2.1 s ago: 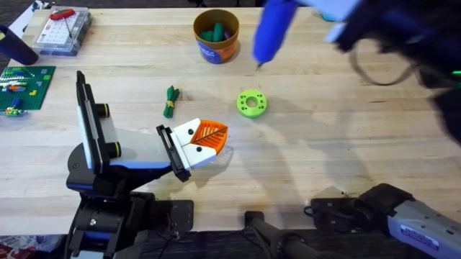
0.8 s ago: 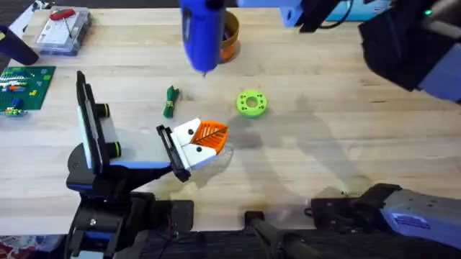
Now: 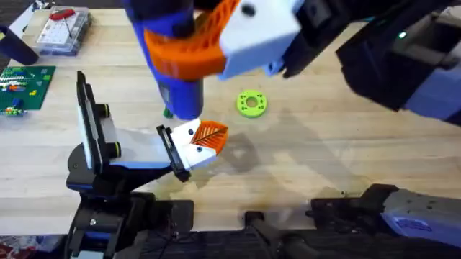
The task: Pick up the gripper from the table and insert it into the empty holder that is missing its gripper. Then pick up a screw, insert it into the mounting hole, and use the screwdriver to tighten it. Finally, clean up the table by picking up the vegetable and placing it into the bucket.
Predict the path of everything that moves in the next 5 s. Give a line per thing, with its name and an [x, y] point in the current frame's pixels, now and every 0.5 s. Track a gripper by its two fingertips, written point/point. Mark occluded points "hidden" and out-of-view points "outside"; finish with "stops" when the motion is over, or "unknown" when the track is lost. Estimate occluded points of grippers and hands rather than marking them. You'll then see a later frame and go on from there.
blue electric screwdriver: [169, 40] [174, 63] [166, 63] [161, 62] [161, 64] [162, 66] [163, 69] [163, 70] [164, 71] [164, 71] [143, 41]
right gripper: [145, 35]/[160, 6] [166, 92]/[174, 52] [159, 87]/[166, 47] [152, 85]/[160, 46] [152, 85]/[160, 47] [153, 85]/[161, 47] [154, 87]/[162, 50] [154, 88]/[162, 51] [154, 86]/[162, 51] [155, 87]/[163, 52] [117, 35]/[136, 21]

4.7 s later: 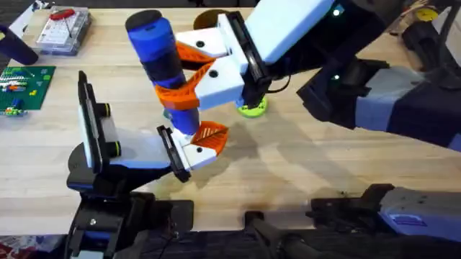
blue electric screwdriver: [164, 71] [130, 20] [137, 16] [256, 35] [300, 52] [305, 79] [305, 84] stops
left gripper: [228, 127]/[229, 129] [228, 127]/[229, 129] [228, 127]/[229, 129] [228, 127]/[229, 129] [228, 127]/[229, 129] [228, 127]/[229, 129] [220, 114]/[237, 144] [194, 92]/[225, 117] [157, 67]/[199, 77] [160, 77]/[182, 85] [168, 89]/[179, 93]
right gripper: [155, 87]/[163, 52] [92, 0]/[119, 0] [107, 0]/[126, 0] [228, 23]/[243, 17] [279, 54]/[290, 42] [288, 86]/[295, 71] [286, 100]/[296, 71] [292, 60]/[313, 22] [309, 28]/[340, 2] [317, 63]/[357, 39] [317, 87]/[358, 64]

